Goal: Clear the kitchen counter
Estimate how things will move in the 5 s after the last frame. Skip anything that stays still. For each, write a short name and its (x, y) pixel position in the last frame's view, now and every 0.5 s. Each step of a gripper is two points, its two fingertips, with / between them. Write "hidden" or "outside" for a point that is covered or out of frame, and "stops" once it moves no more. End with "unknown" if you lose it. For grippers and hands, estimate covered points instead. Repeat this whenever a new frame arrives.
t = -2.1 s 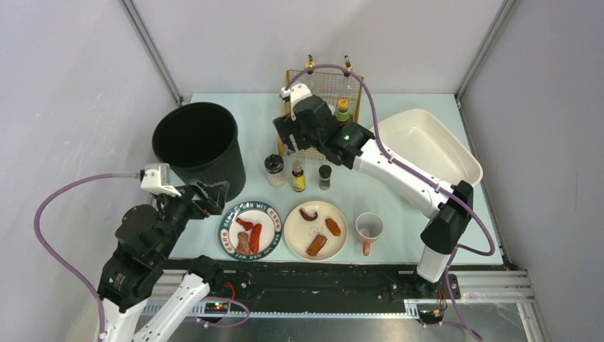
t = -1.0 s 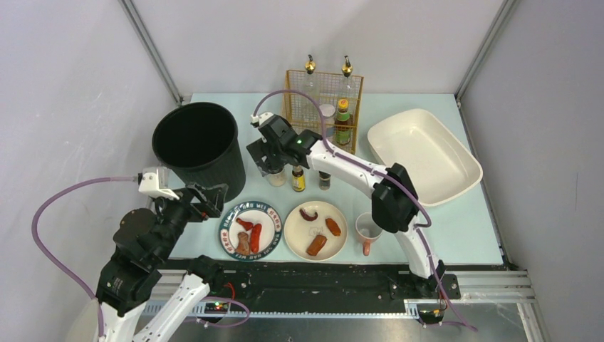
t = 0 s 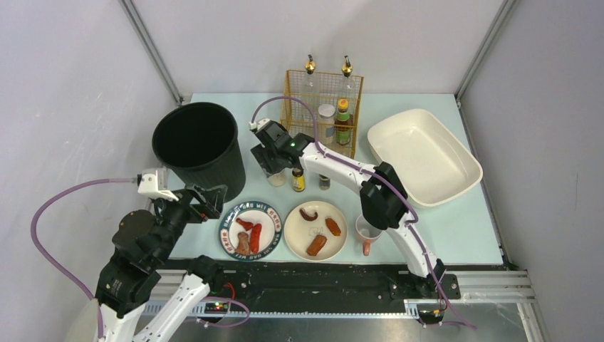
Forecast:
glass jar with black lid: (275, 170) (273, 167) (266, 139) (290, 108) hidden hidden (297, 113) (300, 119) stops
robot's right gripper: (268, 170)/(282, 161) (266, 167)/(281, 157) (263, 138)/(280, 128) (281, 109)/(299, 101) (285, 97)/(303, 91) (289, 99)/(307, 94) (292, 107)/(309, 102) (294, 115)/(310, 110) stops

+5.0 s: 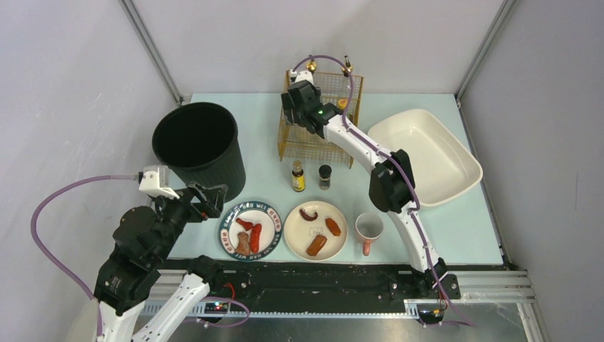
small yellow-label bottle: (298, 177) (298, 177) (298, 177) (298, 177) (298, 177) (298, 177) (298, 177) (297, 174) (291, 151) (292, 132) (294, 130)
robot's right gripper: (291, 115)/(311, 111) (283, 103)/(305, 98) (277, 136)/(301, 123) (282, 160)/(304, 148) (288, 169)/(308, 160) (290, 171)/(305, 163) (293, 169)/(300, 166) (293, 169)/(300, 166) (288, 142)/(295, 138) (293, 117)/(301, 114) (293, 121)/(300, 118)

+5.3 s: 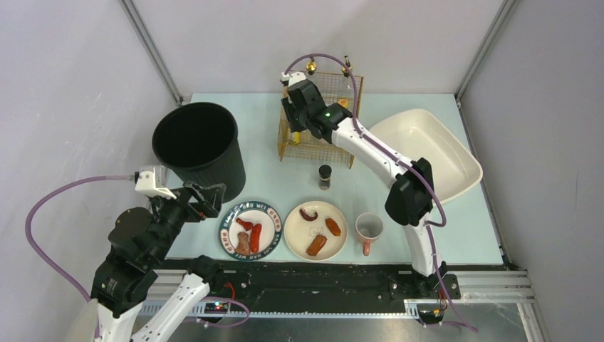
small yellow-label bottle: (294, 129) (297, 139) (303, 139) stops
black-capped pepper shaker: (325, 177) (325, 177) (325, 177) (325, 177) (325, 177) (325, 177) (325, 177) (325, 177) (323, 154) (325, 128) (328, 127)
robot's right gripper: (291, 122)/(298, 120) (295, 130)/(302, 127) (294, 130)/(309, 125) (294, 131)/(314, 124) (313, 151)/(335, 142) (319, 172)/(341, 165) (315, 174)/(334, 169) (319, 173)/(330, 170) (317, 152)/(328, 148) (325, 117)/(338, 115) (324, 125)/(335, 123)

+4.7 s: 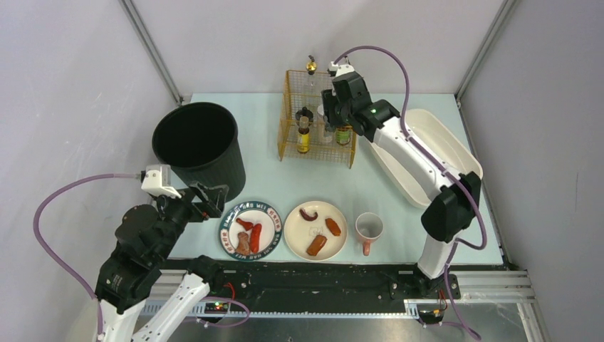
black-capped pepper shaker: (329, 123) (326, 130) (324, 136) (325, 141) stops
robot's left gripper: (197, 187)/(225, 186) (198, 187)/(226, 185) (198, 187)/(227, 185) (198, 187)/(226, 185) (198, 186)/(226, 185) (225, 185)/(249, 189) (255, 196)/(277, 201) (263, 204)/(289, 207) (285, 205)/(301, 208) (287, 210)/(301, 212) (288, 216)/(297, 217)
robot's right gripper: (326, 118)/(338, 116) (322, 127)/(334, 125) (320, 133)/(331, 132) (321, 139)/(332, 137) (317, 140)/(335, 137) (316, 139)/(337, 134) (328, 172)/(349, 164) (344, 195)/(364, 187) (346, 207)/(364, 198) (347, 215)/(364, 205) (345, 217)/(361, 208)

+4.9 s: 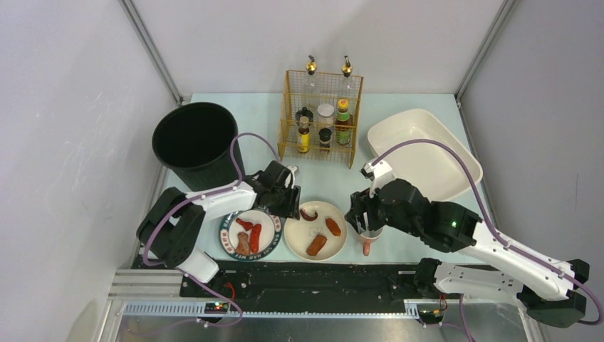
cream plate: (315, 231) (315, 231) (315, 223) (314, 199) (297, 164) (264, 127) (220, 111) (180, 111) (154, 123) (156, 126) (167, 118)
dark curved food piece: (309, 215) (309, 215) (305, 209) (301, 186) (279, 154) (245, 129) (209, 131) (177, 141) (163, 152) (162, 155) hidden
orange chicken wing: (333, 227) (333, 227) (332, 215) (331, 188) (312, 150) (277, 121) (232, 109) (191, 109) (166, 121) (176, 123) (186, 121)
brown rectangular meat piece: (316, 245) (316, 245) (319, 237) (321, 214) (307, 178) (277, 145) (236, 128) (200, 126) (177, 137) (180, 140) (188, 137)
robot's left gripper: (287, 215)/(298, 217) (293, 218)/(294, 218) (292, 217)/(292, 217) (287, 196)/(287, 196) (266, 167)/(266, 167) (238, 138)/(238, 138) (193, 127)/(193, 127) (155, 134)/(155, 134) (128, 150)/(128, 150) (129, 149)/(129, 149) (138, 132)/(138, 132)
robot's right gripper: (346, 216)/(363, 207) (344, 219)/(360, 209) (344, 218)/(361, 208) (348, 215)/(365, 206) (358, 208)/(375, 199) (359, 209)/(376, 199) (360, 210)/(377, 200) (360, 211)/(377, 201) (360, 212)/(377, 202) (359, 216)/(375, 206) (361, 218)/(377, 208)

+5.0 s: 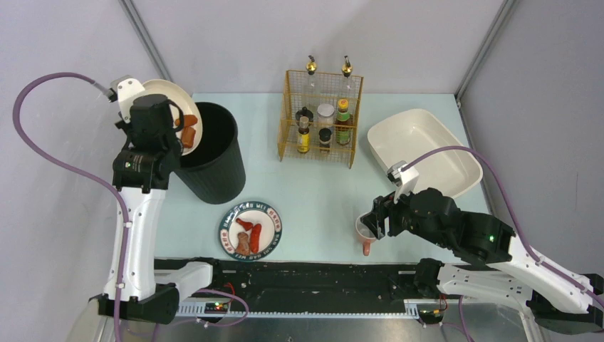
cream plate: (166, 118) (171, 116) (174, 114) (180, 109) (173, 93) (189, 86) (236, 95) (287, 126) (299, 160) (301, 175) (300, 178)
robot's left gripper: (138, 133)/(138, 133) (148, 122)/(148, 122) (157, 118)/(157, 118) (165, 111)/(165, 111) (153, 102)/(153, 102) (148, 101)/(148, 101) (197, 95)/(197, 95) (250, 129)/(250, 129) (265, 161)/(265, 161) (265, 170)/(265, 170) (262, 172)/(266, 173)
robot's right gripper: (361, 218)/(377, 208) (361, 220)/(377, 209) (361, 220)/(377, 210) (362, 220)/(378, 210) (362, 221)/(378, 211) (354, 219)/(370, 209) (350, 214)/(365, 204) (344, 189)/(364, 177) (331, 172)/(353, 164) (327, 169)/(339, 166) (334, 167)/(334, 167)

